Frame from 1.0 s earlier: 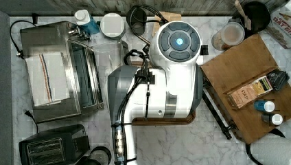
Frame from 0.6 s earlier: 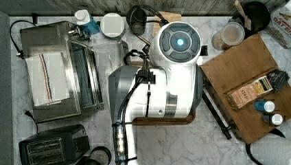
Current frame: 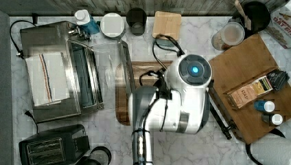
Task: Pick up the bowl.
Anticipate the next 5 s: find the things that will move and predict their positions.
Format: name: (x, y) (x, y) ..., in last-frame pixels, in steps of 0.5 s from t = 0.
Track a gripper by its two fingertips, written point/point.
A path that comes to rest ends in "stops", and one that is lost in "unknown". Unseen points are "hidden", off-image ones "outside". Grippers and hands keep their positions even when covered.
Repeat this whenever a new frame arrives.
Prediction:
black bowl: (169, 94) (169, 94) (169, 94) (169, 94) (169, 94) (169, 94) (169, 94) (169, 90) (167, 91) (162, 78) (147, 65)
gripper: (173, 87)/(170, 83) (187, 118)/(180, 105) (194, 117)/(186, 98) (192, 117)/(185, 98) (192, 118)/(185, 100) (193, 117)/(187, 100) (189, 113)/(183, 103) (186, 105)/(184, 102) (184, 107)/(182, 103) (181, 97)/(179, 94) (178, 71)/(173, 70)

